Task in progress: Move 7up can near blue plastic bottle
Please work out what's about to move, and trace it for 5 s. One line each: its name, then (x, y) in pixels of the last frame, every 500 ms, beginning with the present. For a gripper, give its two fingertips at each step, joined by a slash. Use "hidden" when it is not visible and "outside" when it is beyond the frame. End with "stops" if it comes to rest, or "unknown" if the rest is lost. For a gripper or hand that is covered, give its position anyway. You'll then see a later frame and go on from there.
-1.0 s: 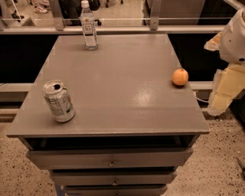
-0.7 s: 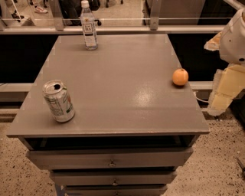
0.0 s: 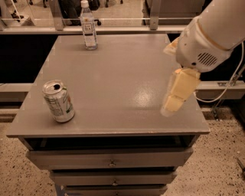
silver and green 7up can: (59, 101) (59, 101) (59, 101) (59, 101) (59, 101) (60, 101) (62, 99) (65, 96) (75, 89) (92, 74) (89, 70)
robot gripper: (166, 113)/(165, 51) (125, 121)/(131, 60) (111, 124)/(119, 62) (90, 122)/(106, 65) (66, 122)/(86, 68) (52, 119)/(73, 72) (52, 113)/(69, 77) (52, 106)/(65, 81) (62, 96)/(73, 76) (79, 80)/(90, 62) (77, 76)/(88, 58)

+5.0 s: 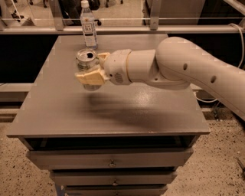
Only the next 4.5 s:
silver and green 7up can: (89, 70) (92, 54) (94, 39) (100, 36) (103, 35) (104, 37) stops
robot gripper: (77, 76)/(88, 58) (81, 59)/(90, 44) (84, 43)/(92, 30) (90, 39)/(97, 28) (93, 37)/(101, 27) (94, 38)/(102, 28) (94, 41)/(106, 27) (92, 46)/(112, 25) (101, 44)/(124, 21) (116, 38)/(142, 13)

